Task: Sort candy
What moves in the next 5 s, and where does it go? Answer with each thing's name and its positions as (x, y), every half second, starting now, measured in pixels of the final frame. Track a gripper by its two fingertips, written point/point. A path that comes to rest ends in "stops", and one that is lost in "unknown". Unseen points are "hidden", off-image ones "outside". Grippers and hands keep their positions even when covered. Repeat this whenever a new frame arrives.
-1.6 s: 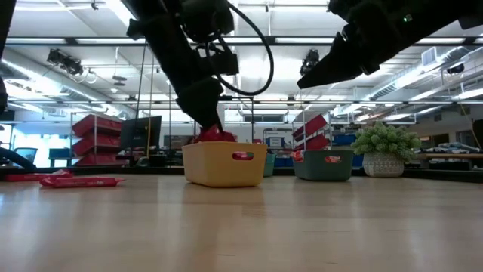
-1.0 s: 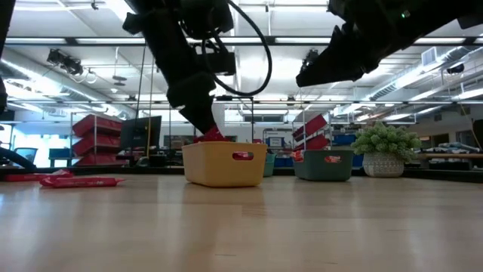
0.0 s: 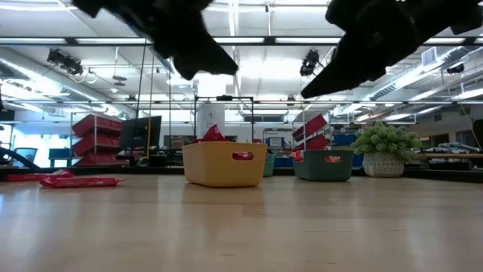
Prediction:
yellow basket: (224, 164) (207, 164) (190, 164) (176, 164) stops
red candy packet: (214, 138) hidden hidden hidden hidden (178, 147) stops
robot's left gripper: (236, 72)/(236, 72) (212, 80)/(212, 79) (215, 121)/(215, 121) (206, 160)/(206, 161) (207, 161)/(207, 161) (203, 125)/(203, 125) (200, 117)/(200, 117) (208, 103)/(208, 103) (210, 100)/(210, 100) (209, 88)/(209, 88) (212, 87)/(212, 87)
robot's right gripper: (304, 94)/(304, 94) (273, 146)/(273, 146) (223, 156)/(223, 156) (247, 123)/(248, 123) (246, 146)/(251, 145) (237, 159)/(241, 158) (244, 158)/(244, 158) (270, 167)/(268, 167) (268, 133)/(258, 134) (374, 115)/(364, 122) outside/(478, 161)

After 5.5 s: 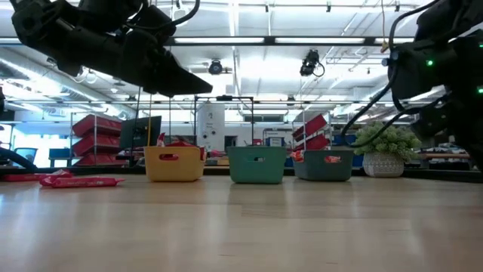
pink candy bar: hidden (474, 183) (328, 128) (291, 138) (254, 148) hidden hidden hidden hidden hidden hidden
robot's left gripper: (212, 89)/(212, 89) (212, 90)/(212, 90) (212, 90)/(212, 90) (212, 90)/(212, 90) (212, 91)/(212, 91) (212, 91)/(212, 91) (210, 95)/(210, 95) (209, 99)/(209, 99) stops
robot's right gripper: outside (481, 184)/(476, 182) (328, 109)/(328, 110) (261, 85)/(261, 85) (247, 135)/(247, 135) (255, 130)/(263, 138) (381, 110)/(374, 122) outside outside outside outside

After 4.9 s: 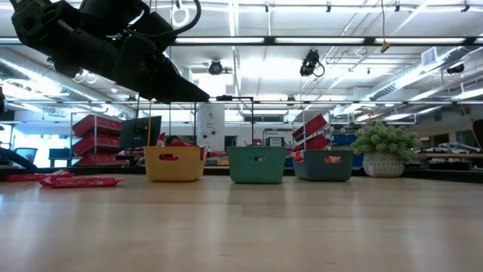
pink candy bar: hidden hidden (322, 142) (258, 126) hidden hidden hidden hidden hidden hidden hidden
robot's right gripper: outside outside (314, 142)/(312, 141) (249, 118)/(253, 119) (247, 117)/(256, 121) (251, 109)/(260, 115) (443, 97)/(418, 110) outside outside outside outside

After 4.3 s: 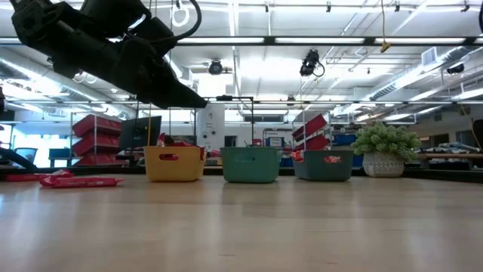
pink candy bar: hidden hidden hidden (389, 187) (389, 187) (383, 187) (371, 186) (351, 183) (337, 181) stops
robot's left gripper: (206, 105)/(206, 105) (205, 106)/(205, 106) (205, 107)/(205, 107) (205, 107)/(205, 107) (207, 103)/(207, 103) (208, 100)/(208, 100) (208, 95)/(208, 95) (180, 105)/(180, 105) (165, 88)/(165, 88) (170, 75)/(170, 75) (170, 92)/(170, 92)
robot's right gripper: outside outside outside (321, 140)/(321, 141) (365, 138)/(363, 145) (442, 185)/(441, 186) (400, 199)/(400, 199) (375, 193)/(375, 193) (362, 176)/(362, 176) (370, 166)/(371, 168) (362, 166)/(364, 167)

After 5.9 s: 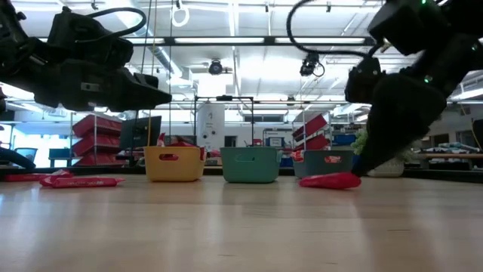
pink candy bar: (331, 181) (330, 181) (330, 181) (325, 177) (297, 154) (260, 120) hidden hidden hidden hidden hidden
robot's left gripper: (171, 99)/(171, 99) (171, 99)/(171, 99) (171, 99)/(171, 99) (170, 100)/(170, 100) (172, 100)/(172, 100) (172, 101)/(172, 101) (173, 102)/(173, 102) (180, 125)/(180, 124) (114, 119)/(114, 118) (96, 144)/(93, 141) (86, 176)/(78, 180)
robot's right gripper: (355, 174)/(355, 174) (327, 135)/(328, 137) (317, 166)/(333, 172) (315, 186)/(329, 185) (281, 147)/(283, 148) (252, 117)/(255, 118) (245, 122)/(256, 125) (264, 137)/(264, 137) (278, 152)/(278, 152) (271, 144)/(271, 144) (269, 143)/(269, 143)

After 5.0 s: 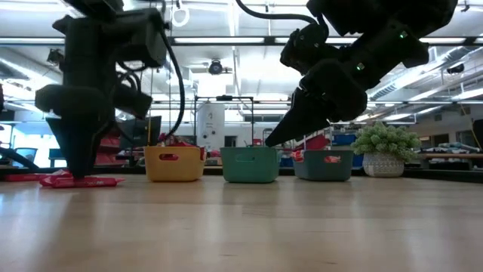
pink candy bar: (85, 182) (85, 182) (91, 172) (153, 136) (246, 98) (257, 138) (251, 153) hidden hidden hidden hidden
robot's left gripper: (86, 175)/(78, 178) (87, 188)/(80, 193) (84, 183)/(81, 183) (156, 127)/(157, 123) (251, 98)/(254, 93) (260, 139)/(265, 135) (254, 151)/(263, 144) (227, 114)/(228, 113) (139, 111)/(139, 111) (64, 134)/(63, 134) (70, 152)/(48, 153)
robot's right gripper: (269, 143)/(269, 143) (270, 143)/(270, 143) (271, 141)/(271, 141) (287, 128)/(287, 128) (293, 100)/(293, 100) (294, 103)/(294, 103) (296, 106)/(296, 106) (299, 109)/(299, 109) (295, 104)/(295, 104) (292, 100)/(292, 100) (292, 100)/(292, 100)

